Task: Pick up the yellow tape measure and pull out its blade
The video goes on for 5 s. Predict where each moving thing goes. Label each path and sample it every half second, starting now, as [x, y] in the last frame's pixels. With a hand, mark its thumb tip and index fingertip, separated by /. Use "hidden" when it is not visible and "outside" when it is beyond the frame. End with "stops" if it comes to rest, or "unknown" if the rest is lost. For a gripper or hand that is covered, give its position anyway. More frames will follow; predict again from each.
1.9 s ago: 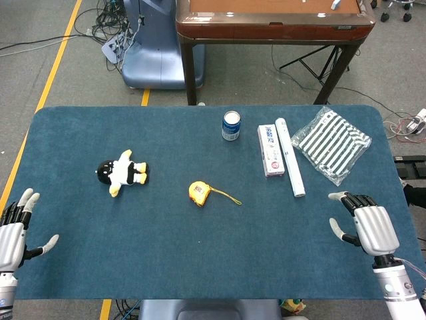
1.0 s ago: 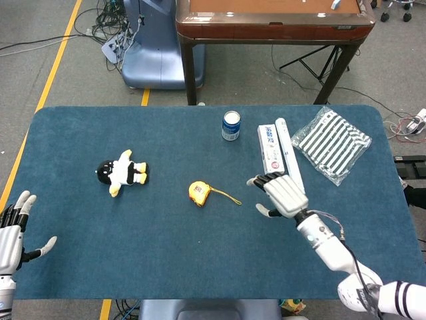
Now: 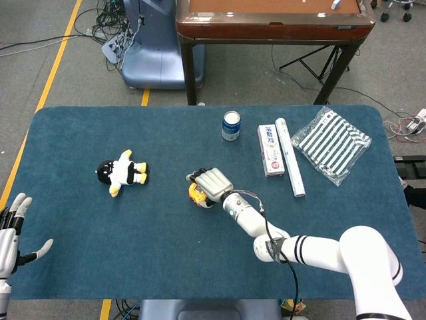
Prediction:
yellow tape measure: [199, 193] [199, 196] [212, 206] [217, 211] [217, 211] [217, 211] [217, 211] [217, 211] [214, 209] [204, 205] [191, 200]
left robot hand: [52, 240]/[31, 199] [53, 241]/[32, 199] [54, 243]/[34, 201] [56, 244]/[36, 202] [53, 245]/[33, 203] [51, 246]/[30, 204] [50, 246]/[28, 204] [49, 246]/[28, 204] [54, 242]/[34, 200] [77, 226]/[65, 183] [108, 217]/[100, 174]
right robot hand: [201, 203]/[187, 178] [198, 207]/[186, 183] [223, 220]/[210, 194] [241, 224]/[227, 196] [233, 225]/[219, 195] [227, 224]/[214, 195] [223, 222]/[211, 196] [220, 221]/[210, 197] [217, 219]/[208, 196] [208, 216]/[199, 191] [195, 211]/[187, 185]

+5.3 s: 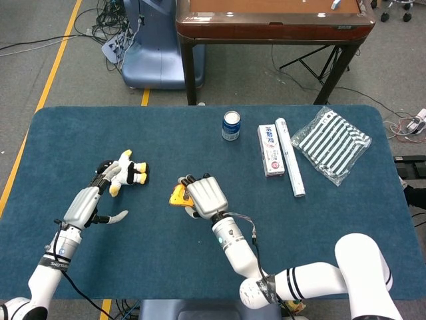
yellow tape measure: [182, 196] [172, 196] [166, 196] [163, 197] [161, 197] [163, 197] [164, 197] [165, 197] [167, 196] [170, 193] [170, 192]
left robot hand: [127, 212]/[120, 168] [142, 213]/[136, 167] [150, 211]/[143, 166] [153, 208]/[145, 164] [154, 207]/[145, 164] [149, 205]/[139, 164] [141, 203]/[130, 163] [133, 200]/[124, 164] [126, 198]/[118, 165] [122, 195]/[120, 174] [120, 193]/[123, 183]
right robot hand: [186, 208]/[180, 181] [176, 208]/[169, 181] [170, 208]/[164, 181] [167, 209]/[161, 181] [165, 209]/[159, 182] [167, 209]/[161, 182] [168, 209]/[162, 182] [169, 208]/[163, 181] [171, 207]/[166, 180] [174, 205]/[168, 178] [174, 204]/[168, 176]

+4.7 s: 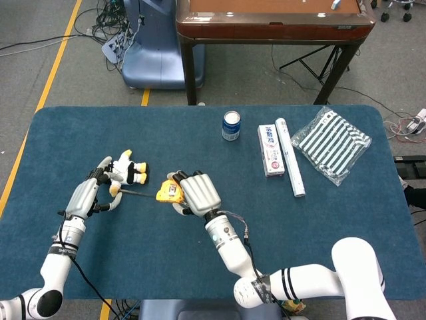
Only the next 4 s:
yellow tape measure: [170, 192] [170, 192] [171, 191] [173, 191] [176, 190] [183, 193] [205, 193] [233, 195] [254, 202]
left robot hand: [120, 193]/[122, 179] [119, 192]/[123, 185] [116, 191]/[122, 187] [115, 190]/[120, 189] [113, 189]/[118, 189] [110, 194]/[115, 193] [111, 197]/[116, 196] [108, 199]/[113, 198] [104, 203]/[110, 202]
right robot hand: [174, 204]/[168, 177] [174, 203]/[168, 176] [175, 203]/[170, 176] [176, 202]/[172, 175] [180, 201]/[175, 174] [187, 204]/[182, 177] [209, 205]/[203, 177] [238, 207]/[233, 180] [259, 213]/[255, 188]

